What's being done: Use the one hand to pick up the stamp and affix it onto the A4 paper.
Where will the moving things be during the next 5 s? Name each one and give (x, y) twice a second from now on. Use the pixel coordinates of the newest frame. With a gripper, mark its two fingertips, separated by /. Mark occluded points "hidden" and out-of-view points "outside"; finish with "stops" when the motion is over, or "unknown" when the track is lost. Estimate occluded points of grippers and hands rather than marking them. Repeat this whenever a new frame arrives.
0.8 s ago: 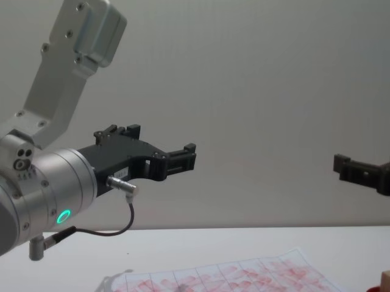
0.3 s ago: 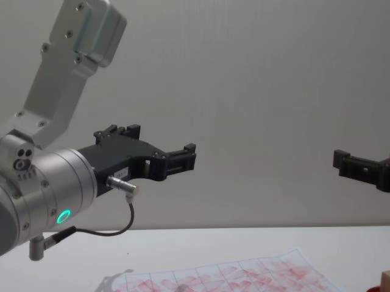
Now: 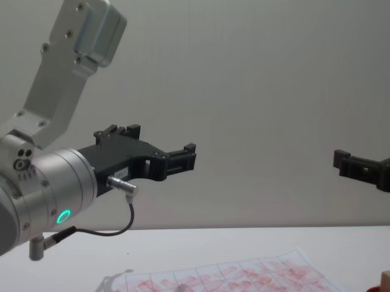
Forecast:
wooden stamp: (388, 284) (388, 284) (388, 284) (388, 284) (388, 284) (388, 284) (388, 284) (387, 284) (381, 273) (354, 241) (299, 234)
right gripper: (338, 158)/(389, 145) (344, 168)/(389, 155) (350, 178)/(389, 164) (375, 234)/(389, 218) (386, 277)/(389, 260) (382, 282)/(389, 268) (378, 288)/(389, 275) (378, 290)/(389, 281) (373, 275)/(385, 269) (343, 240)/(358, 235) (287, 232)/(303, 227)

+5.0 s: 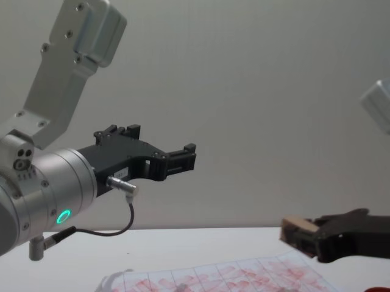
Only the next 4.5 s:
wooden stamp: (299, 234) (280, 274) hidden (272, 291) (280, 252) (320, 219) (366, 234) (380, 258) (381, 274) (380, 283)
right gripper: (287, 232)/(303, 227) (270, 274)/(286, 268) (266, 290)/(282, 289) (266, 291)/(282, 291) (270, 252)/(285, 247) (308, 217)/(323, 212) (355, 233)/(370, 228) (371, 258)/(386, 252) (372, 275)/(387, 270) (372, 285)/(387, 279)

